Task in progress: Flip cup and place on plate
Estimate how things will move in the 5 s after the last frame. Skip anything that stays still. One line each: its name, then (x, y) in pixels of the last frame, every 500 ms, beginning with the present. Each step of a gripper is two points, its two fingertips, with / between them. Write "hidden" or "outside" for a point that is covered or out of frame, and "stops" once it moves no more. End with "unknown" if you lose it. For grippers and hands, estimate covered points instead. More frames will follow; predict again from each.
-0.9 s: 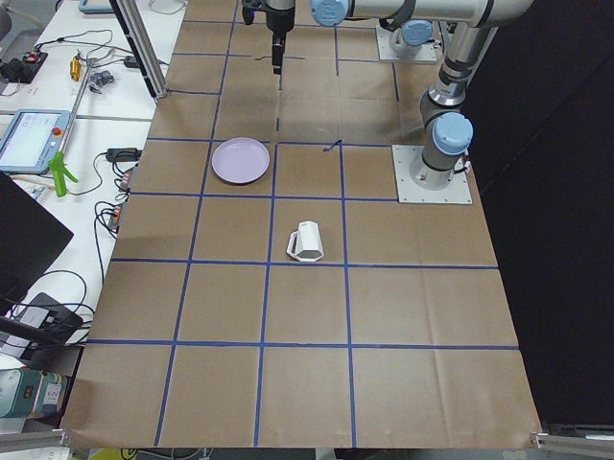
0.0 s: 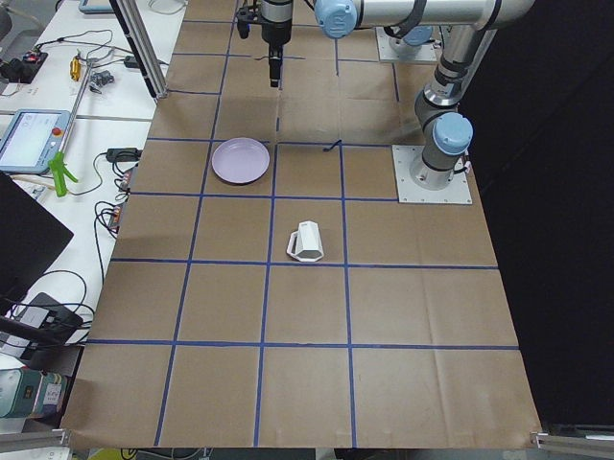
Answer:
white faceted cup: (306, 242) (306, 242) (306, 242) hidden hidden hidden (304, 236) (299, 221) (294, 205) (281, 178) (263, 149)
robot gripper: (274, 87)/(274, 84) (280, 136)/(280, 133) (285, 185)/(285, 182) (293, 227)/(293, 219) (302, 262)/(302, 248) (305, 259)/(306, 250) (305, 246)/(306, 240) (299, 230)/(300, 225) (294, 214)/(294, 210) (278, 183)/(278, 179) (256, 149)/(258, 145)

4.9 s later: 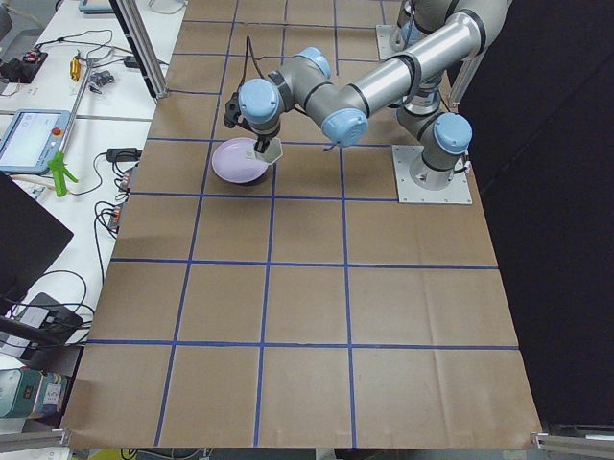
white faceted cup: (268, 150) (245, 145) (243, 149) stops
robot gripper: (260, 152)/(262, 149) (244, 137)/(245, 134) (242, 140)/(243, 137) (241, 143)/(243, 140) (240, 143)/(242, 139) (239, 143)/(242, 137) (238, 142)/(241, 135) (242, 122)/(243, 114) (254, 99)/(255, 92) (270, 79)/(271, 73) (278, 70)/(279, 65)

